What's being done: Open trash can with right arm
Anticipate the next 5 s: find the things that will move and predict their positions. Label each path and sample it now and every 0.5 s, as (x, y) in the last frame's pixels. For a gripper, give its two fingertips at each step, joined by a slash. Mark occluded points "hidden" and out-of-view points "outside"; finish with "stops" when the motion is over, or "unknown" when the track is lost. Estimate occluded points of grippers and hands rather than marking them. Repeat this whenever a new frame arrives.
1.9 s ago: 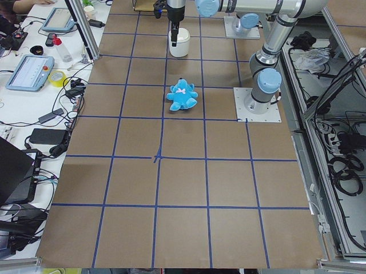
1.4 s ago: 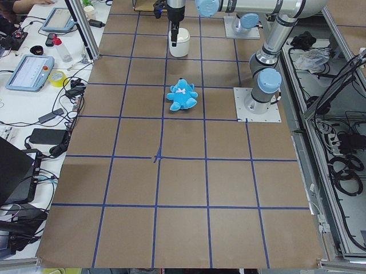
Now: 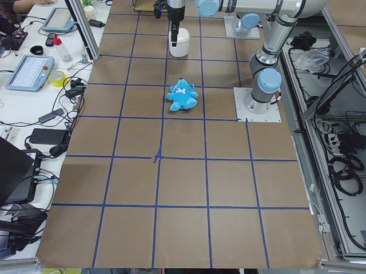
right gripper: (175, 17)/(175, 15) (178, 18)/(178, 16) (181, 20)/(181, 19) (182, 25)/(182, 24) (182, 29)/(182, 28) (182, 31)/(182, 29) (182, 32)/(182, 31) (182, 28)/(182, 27) (181, 23)/(181, 22) (181, 18)/(181, 17) (178, 17)/(178, 16)

